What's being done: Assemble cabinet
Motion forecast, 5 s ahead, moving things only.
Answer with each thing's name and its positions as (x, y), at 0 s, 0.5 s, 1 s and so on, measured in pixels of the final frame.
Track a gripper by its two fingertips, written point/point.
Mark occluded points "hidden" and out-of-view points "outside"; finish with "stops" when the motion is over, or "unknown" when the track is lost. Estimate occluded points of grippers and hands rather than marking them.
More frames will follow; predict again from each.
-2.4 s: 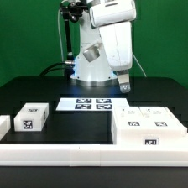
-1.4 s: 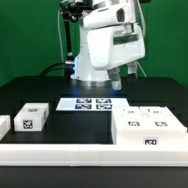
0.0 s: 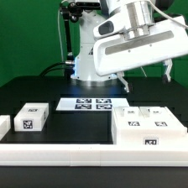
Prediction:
gripper: (133, 92)/(163, 84) (123, 97)/(153, 90) (115, 104)/(144, 96) (135, 97)/(165, 90) (150, 92)/(180, 87) (123, 99)/(152, 95) (119, 102)/(148, 99) (122, 109)/(150, 106) (124, 116)/(151, 113) (122, 121)/(151, 117) (124, 123)/(153, 120)

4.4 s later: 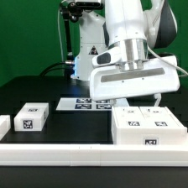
white cabinet body with doors: (147, 126) (148, 126) (148, 126) (147, 126) (146, 125) (146, 119) (145, 115) (145, 113) (145, 111) (146, 109) (148, 111)
gripper: (123, 119)/(152, 116) (120, 123)/(150, 120) (130, 123)/(148, 121) (133, 122)/(143, 121) (133, 122)/(143, 121) (134, 95)/(144, 93) (134, 94)/(144, 93) (132, 77)/(142, 75) (132, 71)/(143, 70) (135, 73)/(147, 71) (138, 74)/(151, 73)

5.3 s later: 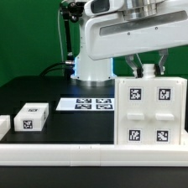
white cabinet body with doors: (150, 112) (146, 114) stops
gripper: (143, 78)/(155, 76) (136, 80)/(167, 75) (134, 80)/(172, 74) (131, 73)/(170, 67) (122, 54)/(158, 49) (102, 59)/(136, 54) (79, 62)/(110, 57) (53, 81)/(83, 77) (48, 83)/(77, 79) (28, 86)/(57, 85) (22, 91)/(51, 90)

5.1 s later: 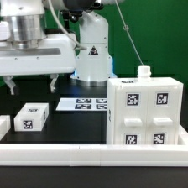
white rectangular cabinet top: (32, 117) (32, 117) (32, 117) (32, 117) (32, 117) (32, 117) (33, 113) (36, 104) (46, 86) (61, 68) (85, 52)
gripper: (15, 94)/(45, 93) (14, 102)/(43, 100) (18, 110)/(47, 108) (14, 109)/(42, 107) (15, 112)/(44, 110) (17, 117)/(45, 115) (19, 117)/(43, 115) (19, 116)/(43, 114) (35, 77)/(61, 74) (39, 77)/(65, 74) (70, 47)/(99, 47)

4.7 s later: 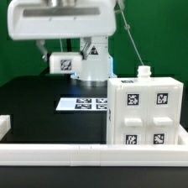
white rectangular cabinet top: (66, 63) (94, 47) (105, 41) (118, 38) (133, 45) (143, 54) (146, 63) (147, 66) (147, 66) (147, 66) (149, 66)
gripper: (48, 64)/(76, 63) (72, 48)/(101, 47) (86, 38)/(117, 38) (97, 36)/(130, 36) (118, 42)/(150, 41) (125, 54)/(157, 53) (128, 60)/(160, 59) (128, 65)/(160, 64) (126, 66)/(161, 64) (125, 66)/(162, 64) (130, 66)/(166, 65)

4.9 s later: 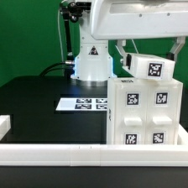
white cabinet body with doors: (144, 114) (146, 114) (148, 114) (149, 114) (151, 114) stops
white rectangular cabinet top: (149, 66) (150, 66) (150, 67) (149, 67) (151, 67) (155, 67) stops
gripper: (130, 65)/(167, 64) (132, 66)/(164, 65) (132, 66)/(164, 65) (134, 66)/(167, 65) (139, 68)/(168, 65) (146, 67)/(161, 67) (148, 67)/(161, 67) (147, 52)/(174, 50) (140, 53)/(176, 50) (135, 53)/(174, 48) (143, 52)/(167, 48)

